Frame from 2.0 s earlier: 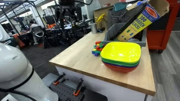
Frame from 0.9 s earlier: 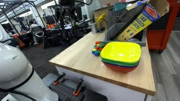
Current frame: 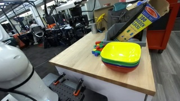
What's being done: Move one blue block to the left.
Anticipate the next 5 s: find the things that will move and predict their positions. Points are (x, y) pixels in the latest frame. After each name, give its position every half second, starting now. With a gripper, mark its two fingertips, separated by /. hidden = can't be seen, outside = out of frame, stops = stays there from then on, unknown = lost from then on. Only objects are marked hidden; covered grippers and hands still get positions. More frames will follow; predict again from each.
gripper: (86, 32)/(76, 32) (84, 36)/(75, 35) (84, 35)/(75, 34) (89, 41)/(82, 39) (92, 48)/(87, 46) (97, 52)/(91, 50) (100, 55)/(93, 53) (99, 55)/(92, 53) (99, 56)/(92, 54) (98, 55)/(95, 54) (97, 55)/(95, 55)

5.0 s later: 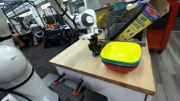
blue block: (94, 54) (86, 51) (80, 46) (78, 42) (76, 41) (75, 41) (77, 41) (80, 42) stops
gripper: (97, 55)/(95, 55) (89, 52)/(87, 52) (83, 47)/(81, 46) (80, 43)/(78, 43) (78, 41)/(76, 41) (77, 41)/(75, 41) (78, 42)/(77, 42) (82, 42)/(80, 42) (84, 42)/(80, 42) (84, 39)/(79, 39) (85, 36)/(80, 36)

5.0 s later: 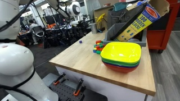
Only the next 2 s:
gripper: (85, 36)/(80, 36) (88, 37)/(83, 36) (90, 39)/(85, 38) (92, 40)/(85, 39) (90, 40)/(82, 39)

